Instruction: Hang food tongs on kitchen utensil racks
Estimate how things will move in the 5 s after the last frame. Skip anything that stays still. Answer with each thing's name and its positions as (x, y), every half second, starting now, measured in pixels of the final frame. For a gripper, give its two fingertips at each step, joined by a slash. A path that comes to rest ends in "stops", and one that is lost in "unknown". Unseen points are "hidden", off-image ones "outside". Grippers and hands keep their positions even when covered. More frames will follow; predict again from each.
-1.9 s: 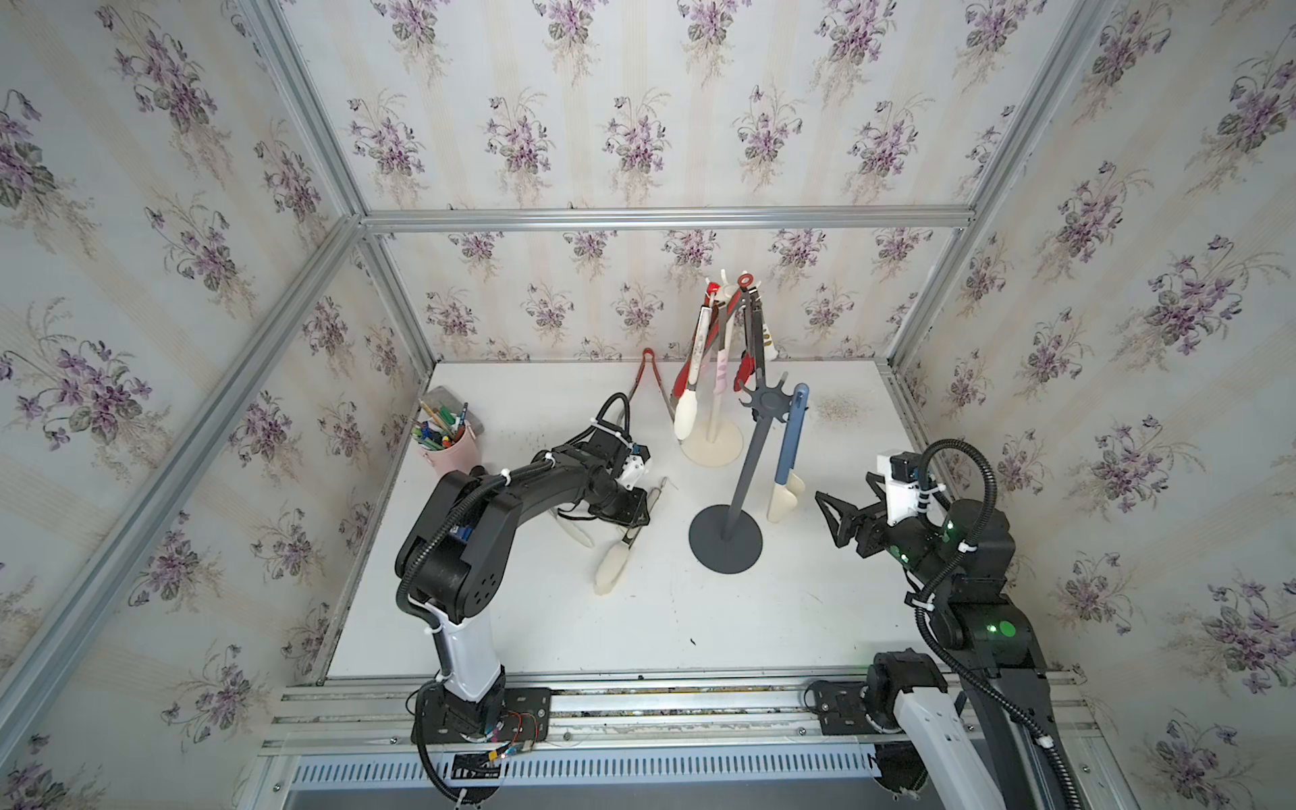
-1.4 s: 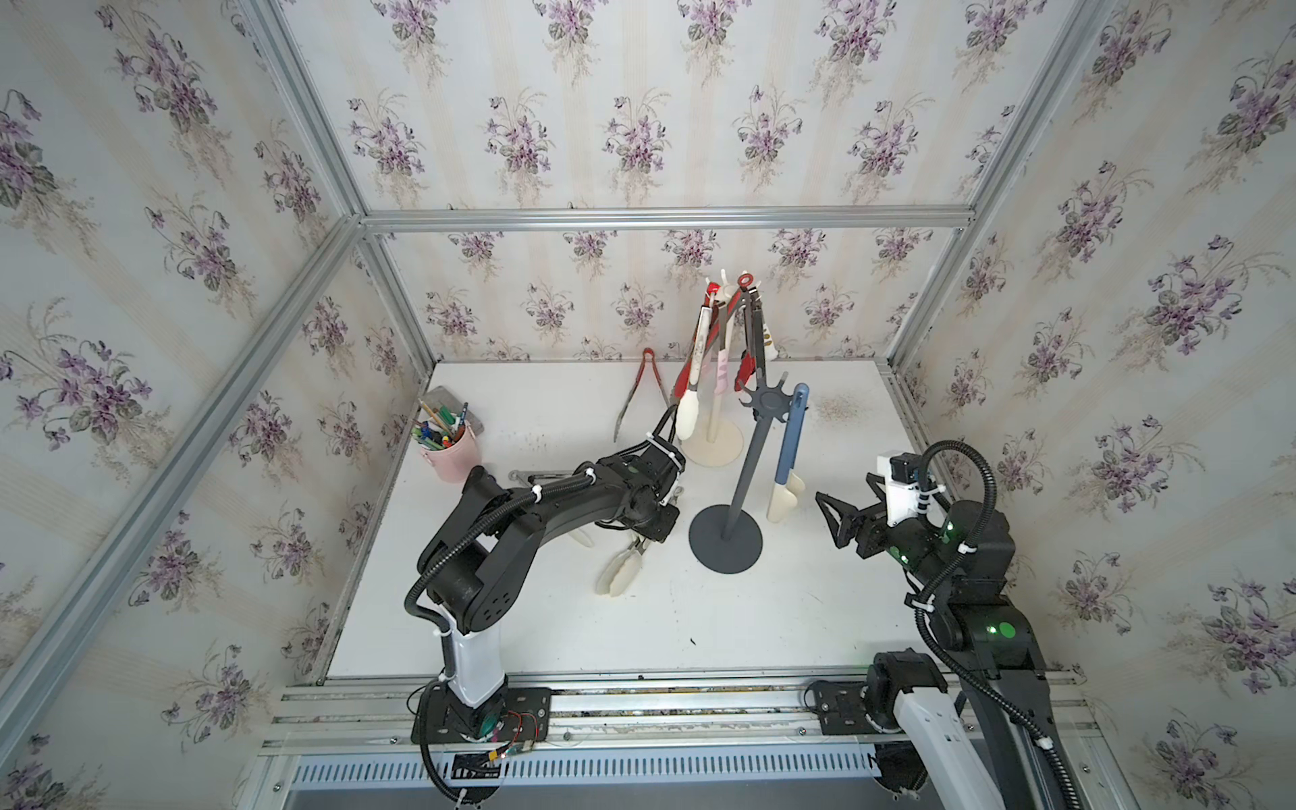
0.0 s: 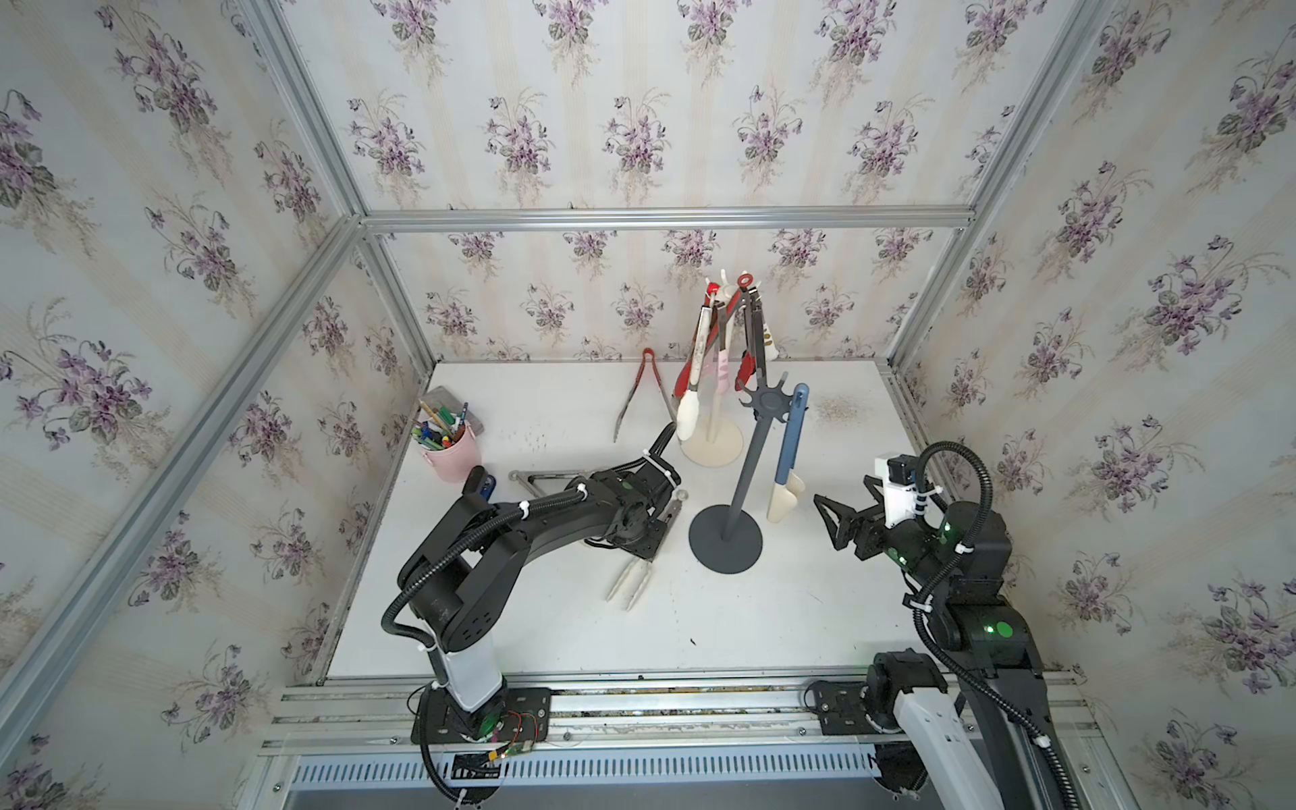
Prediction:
steel tongs with cream tips: (644, 555) (640, 551) (634, 522) (653, 482) (678, 473) (709, 485) (733, 494) (733, 491) (744, 480) stops
robot's left gripper: (630, 539)/(648, 548) (635, 547)/(641, 550) (627, 516)/(633, 519) (633, 470)/(639, 474) (681, 475)/(687, 481) (694, 490)/(700, 496) (708, 489)/(714, 495) (705, 485)/(711, 491) (698, 483)/(709, 494) (665, 469)/(716, 514) (574, 486)/(634, 500)

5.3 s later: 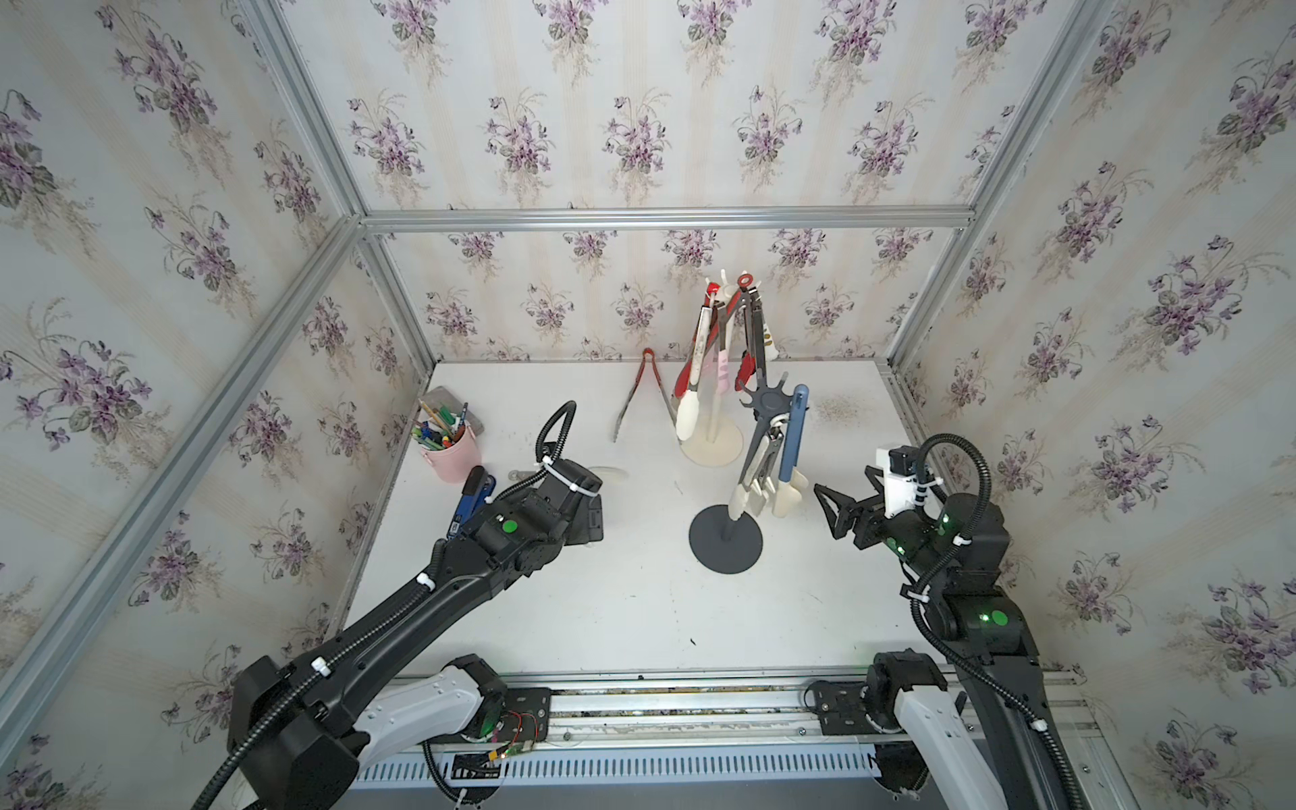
wide-open steel tongs with white tips: (565, 492) (565, 492) (565, 492) (567, 494) (573, 480) (597, 468) (629, 485) (678, 498) (725, 501) (731, 487) (731, 482)
robot's left gripper: (531, 514)/(589, 509) (526, 527)/(564, 515) (539, 518)/(562, 509) (549, 513)/(557, 510) (552, 492)/(557, 491) (568, 469)/(574, 471) (597, 474)/(603, 479) (655, 488)/(659, 495) (690, 478)/(694, 484) (693, 472)/(698, 478) (690, 466)/(695, 472)

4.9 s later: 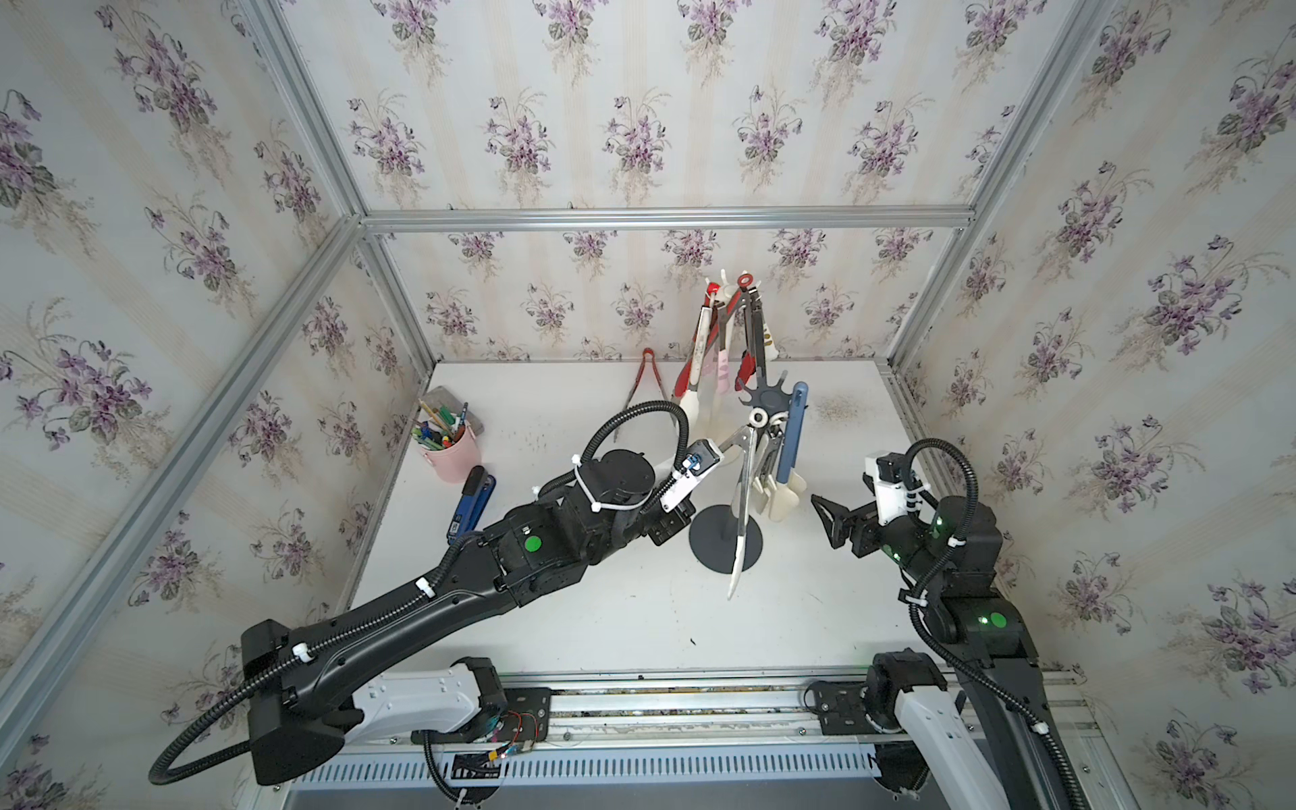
red-handled steel tongs: (646, 391) (646, 391) (646, 391) (646, 391) (646, 391) (646, 391) (646, 391) (646, 391) (646, 395) (640, 408) (619, 414)
robot's left gripper: (691, 468)/(695, 474) (688, 467)/(692, 473) (662, 451)/(695, 490) (590, 429)/(639, 452) (601, 420)/(645, 431) (616, 412)/(650, 419) (611, 401)/(642, 406) (617, 398)/(635, 400) (629, 408)/(630, 408) (621, 416)/(623, 416) (595, 434)/(598, 434)

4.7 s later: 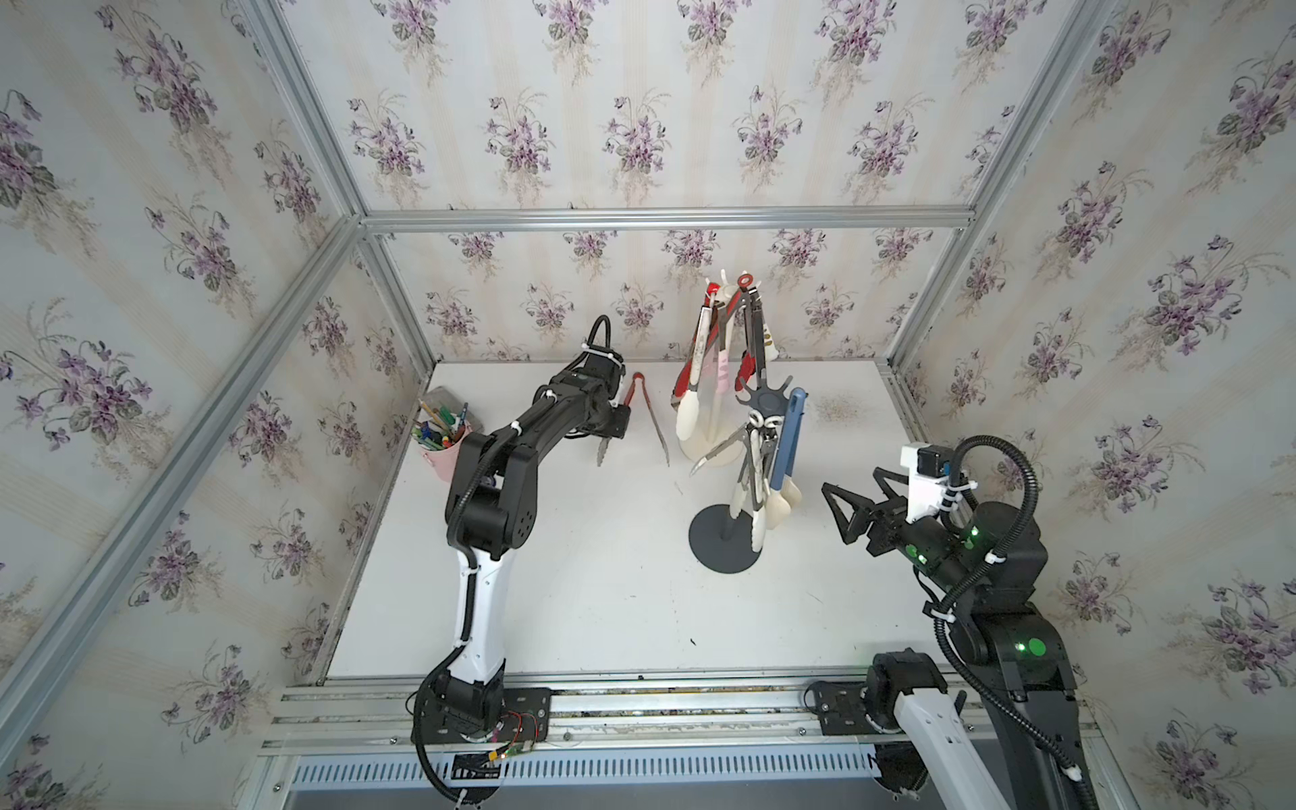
red-handled steel tongs: (634, 415) (607, 412) (599, 400) (629, 385) (640, 415) (657, 459) (672, 474) (674, 470) (672, 466) stops
robot's left gripper: (611, 428)/(613, 428) (580, 433)/(583, 433) (570, 421)/(572, 422) (600, 399)/(602, 401) (614, 424)/(615, 426) (635, 465)/(636, 467) (647, 476)/(648, 478) stops

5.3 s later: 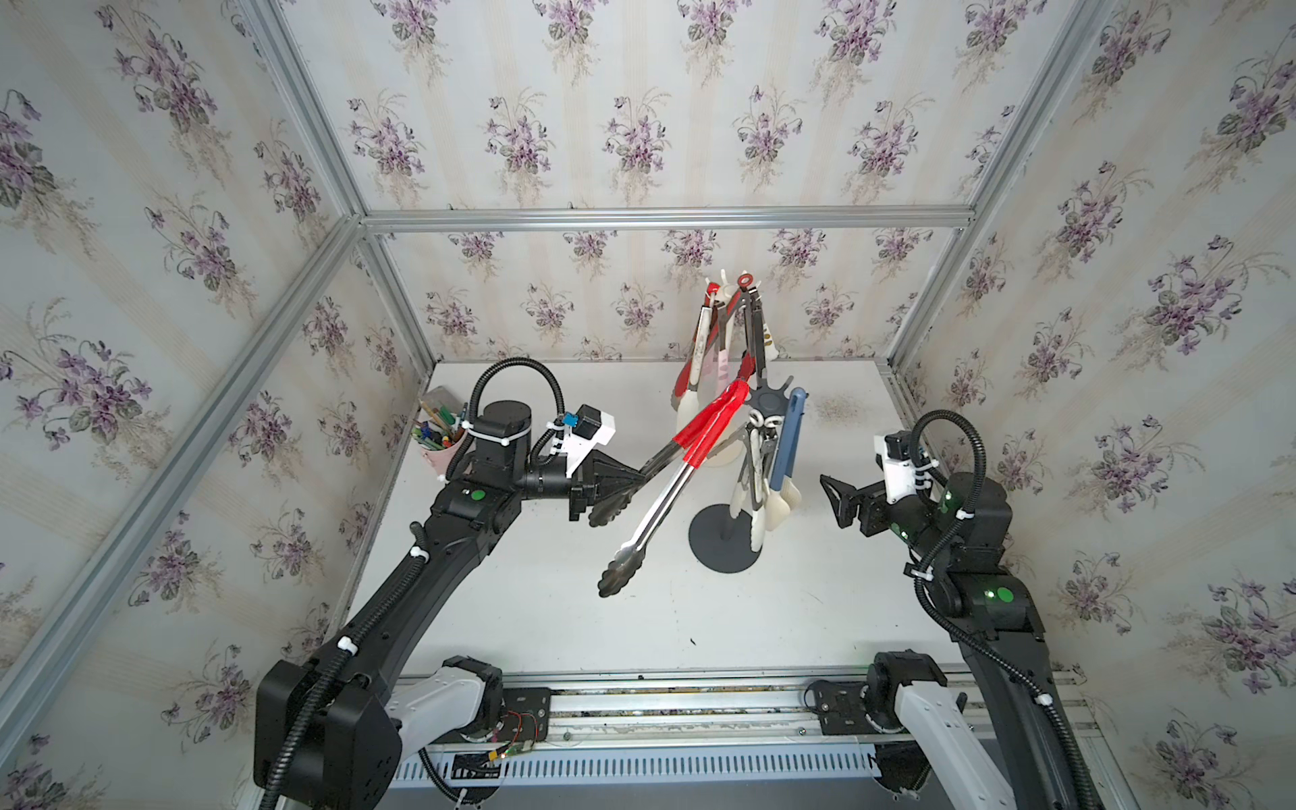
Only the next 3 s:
red-handled steel tongs: (668, 464) (668, 488) (705, 464) (703, 453) stops
robot's left gripper: (643, 477)/(643, 480) (646, 490)/(646, 493) (645, 475)/(650, 497) (625, 436)/(649, 474) (536, 437)/(584, 452) (488, 477)/(540, 477) (498, 470)/(547, 468)
robot's right gripper: (824, 477)/(876, 459) (824, 478)/(876, 459) (823, 479)/(875, 460) (822, 482)/(874, 466) (834, 472)/(887, 473) (831, 475)/(878, 486) (819, 463)/(868, 468)

